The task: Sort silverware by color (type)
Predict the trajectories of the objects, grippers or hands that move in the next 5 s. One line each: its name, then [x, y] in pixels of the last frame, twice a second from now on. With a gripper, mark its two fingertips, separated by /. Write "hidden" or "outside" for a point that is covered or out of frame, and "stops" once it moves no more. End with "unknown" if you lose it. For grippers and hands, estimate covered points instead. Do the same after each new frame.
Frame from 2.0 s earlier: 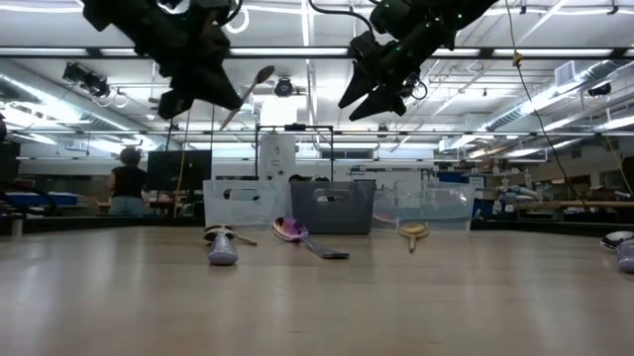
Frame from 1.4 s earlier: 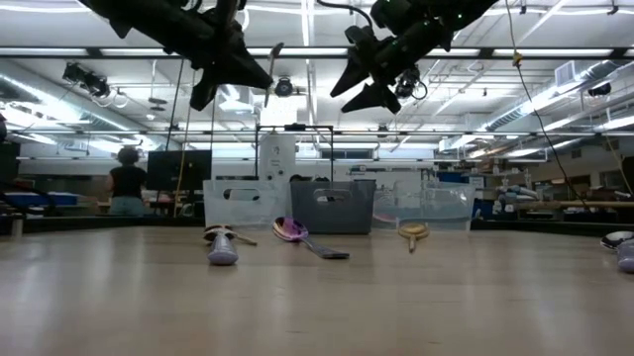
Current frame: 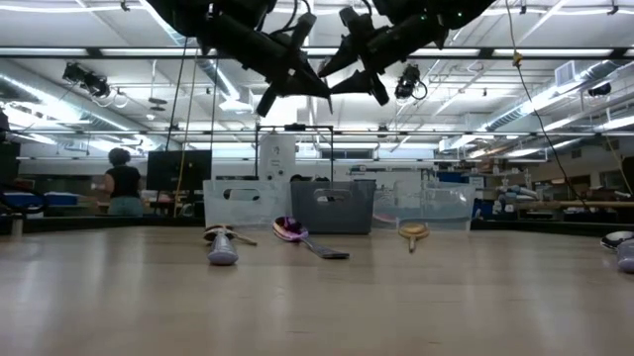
brown wooden spoon: [327, 88] [328, 80] [326, 88] [322, 107] [323, 140] [326, 176] hidden hidden hidden hidden hidden
robot's left gripper: [328, 93]/[329, 91] [332, 82]/[333, 81] [321, 102]/[326, 94] [263, 112]/[271, 104] [213, 123]/[220, 118] [216, 122]/[223, 117] [219, 121]/[226, 115] [221, 120]/[228, 115] [221, 120]/[229, 114] [236, 112]/[243, 106] [239, 110]/[244, 106]
robot's right gripper: [319, 74]/[327, 91] [320, 77]/[325, 87] [325, 88]/[326, 90] [315, 105]/[316, 107] [315, 150]/[316, 152] [322, 182]/[324, 183] [333, 205]/[335, 206] [332, 204]/[338, 208] [330, 182]/[337, 188] [336, 156]/[344, 163] [354, 161]/[365, 167]

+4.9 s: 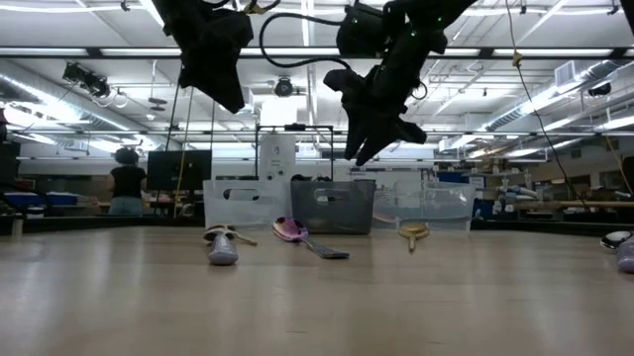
light wooden spoon: [413, 234] [413, 234] [413, 234] [413, 234] [413, 234] [437, 240] [434, 235] [419, 221] [386, 192] [353, 163] [336, 149]
robot's left gripper: [237, 110]/[243, 106] [244, 107]/[249, 104] [247, 105]/[253, 102] [202, 123]/[206, 123] [222, 115]/[227, 114] [220, 116]/[225, 116] [220, 116]/[224, 116] [220, 116]/[224, 116] [219, 117]/[224, 117] [197, 121]/[202, 122] [203, 114]/[210, 113]
robot's right gripper: [347, 159]/[358, 166] [387, 177]/[402, 182] [400, 205]/[424, 211] [408, 224]/[432, 229] [403, 232]/[423, 237] [424, 244]/[436, 245] [427, 245]/[428, 245] [387, 225]/[388, 226] [347, 188]/[349, 188] [328, 156]/[329, 157] [326, 141]/[327, 141]

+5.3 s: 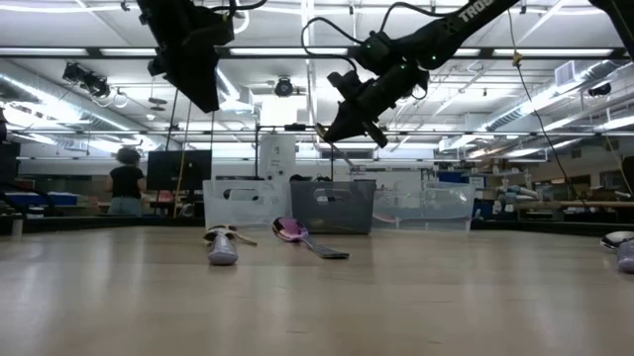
light wooden spoon: [333, 146] [332, 152] [327, 154] [339, 177] [348, 192] hidden hidden hidden hidden hidden hidden
dark gray plastic bin: [333, 207] [333, 207] [333, 207] [334, 207] [342, 207] [355, 207] [369, 206] [375, 206] stops
robot's right gripper: [324, 139]/[325, 140] [323, 143]/[324, 144] [318, 144]/[319, 145] [329, 170]/[330, 171] [338, 181]/[339, 182] [351, 197]/[353, 198] [361, 207]/[362, 208] [364, 210]/[367, 212] [361, 207]/[366, 211] [341, 183]/[344, 186] [344, 182]/[346, 182]

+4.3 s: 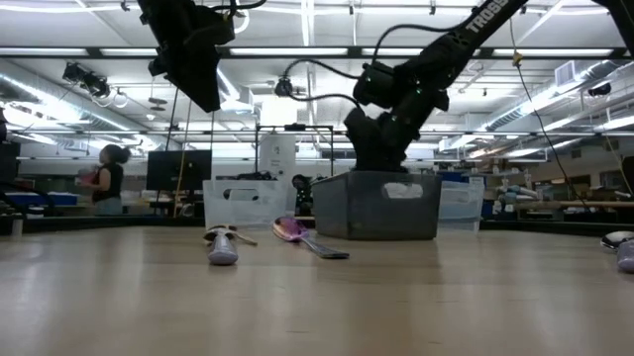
dark gray plastic bin: [375, 206] [375, 206] [375, 206] [375, 206] [375, 206] [375, 206] [327, 206] [322, 206] [324, 206] [328, 206] [332, 206]
robot's right gripper: [349, 193]/[353, 197] [347, 186]/[350, 187] [335, 174]/[338, 175] [347, 183]/[351, 182] [343, 182]/[346, 181] [351, 189]/[352, 190] [353, 193]/[354, 193] [345, 185]/[347, 185] stops

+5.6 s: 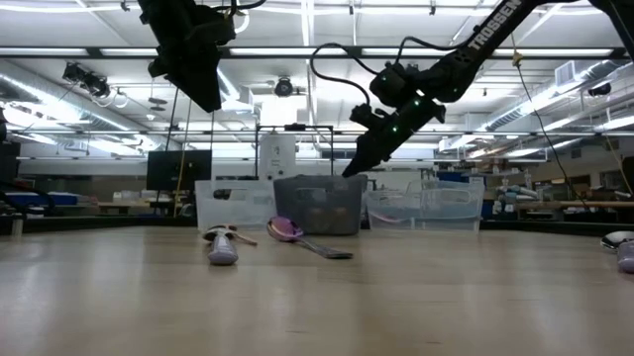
lavender-handled metal spoon: [622, 251] [622, 251] [622, 251] [622, 251] [622, 251] [622, 251] [622, 251] [622, 251] [622, 251] [604, 250] [568, 248]
robot's left gripper: [212, 111]/[219, 108] [212, 111]/[219, 108] [212, 111]/[219, 108] [213, 110]/[219, 108] [264, 76]/[268, 71] [257, 88]/[259, 86] [251, 101]/[255, 99] [254, 117]/[260, 114] [252, 110]/[258, 105] [239, 113]/[244, 109] [236, 115]/[241, 111]
robot's right gripper: [343, 174]/[343, 174] [341, 173]/[342, 173] [328, 165]/[332, 166] [312, 116]/[315, 123] [333, 95]/[338, 112] [441, 134]/[451, 149] [530, 141]/[551, 150] outside outside outside outside

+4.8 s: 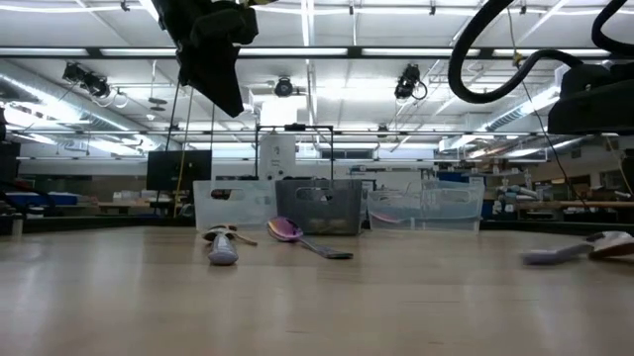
brown wooden spoon: [616, 249] [626, 247] [565, 176] hidden hidden hidden hidden hidden hidden hidden [341, 27]
lavender-handled metal spoon: [578, 249] [554, 246] stops
robot's left gripper: [236, 115]/[241, 111] [245, 110]/[250, 106] [265, 96]/[270, 90] [274, 87]/[280, 74] outside outside outside outside outside outside [353, 28]/[354, 25]
robot's right gripper: outside outside [607, 185]/[610, 186] [417, 94]/[419, 96] outside outside outside outside outside outside outside

